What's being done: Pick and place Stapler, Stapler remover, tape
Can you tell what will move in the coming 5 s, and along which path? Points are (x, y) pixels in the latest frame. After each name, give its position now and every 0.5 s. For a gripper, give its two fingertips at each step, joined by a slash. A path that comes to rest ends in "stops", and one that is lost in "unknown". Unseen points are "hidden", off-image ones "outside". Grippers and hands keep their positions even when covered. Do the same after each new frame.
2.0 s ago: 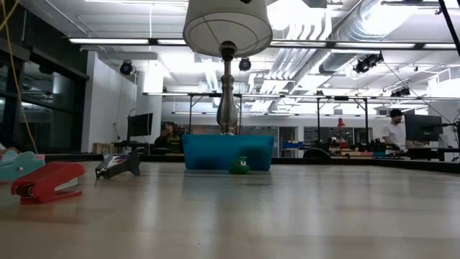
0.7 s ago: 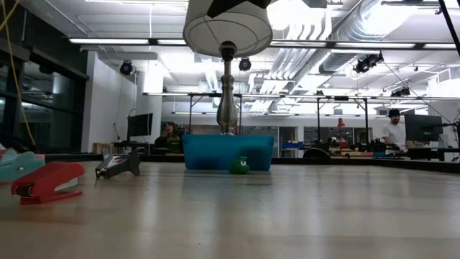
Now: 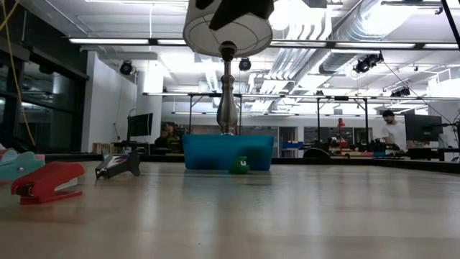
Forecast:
small green stapler: (239, 165) (239, 165) (239, 165) (239, 165) (239, 165) (239, 165) (239, 165) (239, 165) (239, 165) (224, 165) (131, 40)
robot's left gripper: outside outside outside outside outside outside outside outside outside outside (40, 14)/outside
robot's right gripper: (201, 9)/(213, 28) (220, 78)/(237, 89) (236, 142)/(254, 146) (248, 171)/(263, 171) (250, 178)/(266, 178) (248, 176)/(262, 174) (241, 170)/(256, 170) (233, 168)/(246, 168) (235, 171)/(243, 171) (221, 167)/(225, 169) (134, 37)/(138, 47)

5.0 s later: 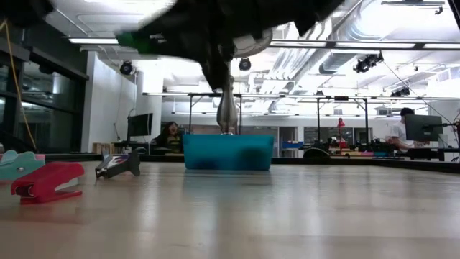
robot's left gripper: (40, 14)/outside outside outside outside outside outside outside outside outside stops
robot's right gripper: (134, 37)/(138, 47) outside/(139, 0) outside outside outside outside outside/(161, 6) (184, 21)/(191, 38) (193, 32)/(199, 46) stops

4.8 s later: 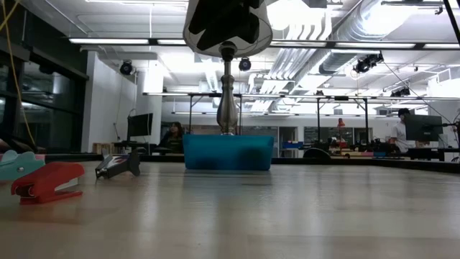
black staple remover: (119, 165) (119, 165) (119, 165) (119, 165) (119, 165) (119, 165) (119, 165) (124, 165) (131, 165) (135, 165) (135, 165)
robot's left gripper: outside outside outside (16, 86)/(2, 83) (26, 87)/(14, 83) (30, 87)/(19, 82) (85, 102)/(84, 93) (88, 140)/(101, 130) (94, 162)/(115, 154) (104, 176)/(128, 169) (112, 173)/(132, 167)
robot's right gripper: (193, 32)/(200, 46) (193, 32)/(200, 46) (193, 32)/(200, 46) (210, 21)/(216, 34) (231, 27)/(236, 43) (279, 31)/(284, 47) (294, 44)/(298, 58) (301, 52)/(304, 65) (310, 54)/(311, 67) (320, 61)/(319, 73) (322, 66)/(319, 76)

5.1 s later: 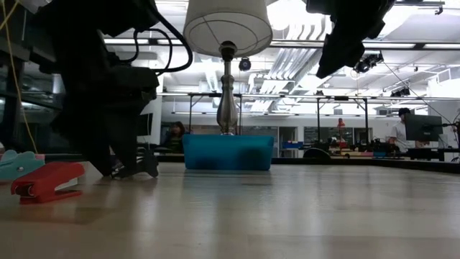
black staple remover: (135, 165) (135, 165) (143, 161) (192, 110) (245, 45) (251, 38) (255, 41) (256, 40) (257, 39) (275, 50) (344, 53)
robot's left gripper: (113, 173)/(133, 166) (118, 179)/(135, 176) (123, 180)/(129, 178) (196, 120)/(198, 119) (244, 45)/(245, 46) (245, 51)/(246, 52) (251, 48)/(253, 49) (251, 48)/(253, 48) (252, 48)/(254, 48) (247, 54)/(248, 55) (231, 68)/(227, 72)
robot's right gripper: (321, 67)/(318, 77) (317, 70)/(315, 79) (317, 70)/(315, 79) (300, 52)/(296, 62) (274, 27)/(269, 34) (270, 17)/(262, 24) (264, 34)/(256, 38) (260, 33)/(254, 37) (260, 36)/(256, 38) (270, 45)/(268, 48) (344, 44)/(341, 54)

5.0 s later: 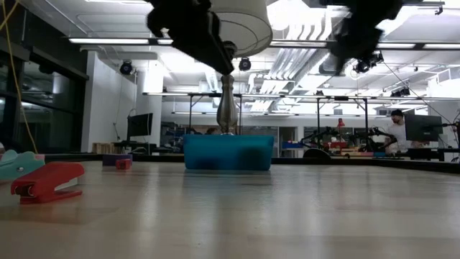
robot's left gripper: (231, 68)/(227, 72) (201, 70)/(191, 73) (181, 80)/(167, 84) (163, 81)/(143, 86) (133, 74)/(110, 79) (122, 45)/(104, 48) (108, 41)/(91, 43) (87, 56)/(78, 55) (53, 105)/(52, 98) (26, 125)/(39, 114) (12, 151)/(26, 137)
robot's right gripper: (344, 44)/(341, 54) outside outside outside outside outside outside (422, 79)/(440, 98) (341, 102)/(347, 108) (316, 101)/(318, 107) (313, 100)/(313, 107)

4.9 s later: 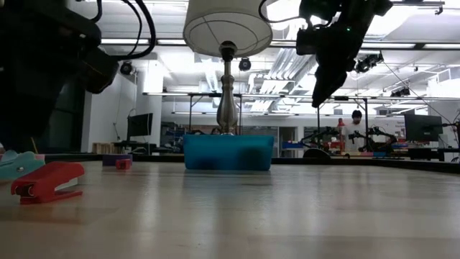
teal staple remover: (18, 166) (18, 166) (20, 166) (22, 166) (72, 136) (123, 106) (175, 73) (237, 27) (242, 23) (247, 19) (247, 20)
robot's left gripper: (16, 149)/(30, 135) outside outside outside outside (46, 169)/(46, 169) (166, 85)/(167, 85) (227, 43)/(229, 42) (237, 37)/(239, 36) stops
robot's right gripper: (313, 100)/(313, 107) (313, 99)/(312, 106) (312, 99)/(312, 106) (310, 99)/(310, 106) (309, 98)/(310, 106) (299, 85)/(294, 95) (265, 20)/(250, 32) outside/(244, 8) (260, 9)/(245, 13) (253, 14)/(241, 17) (250, 16)/(242, 17)

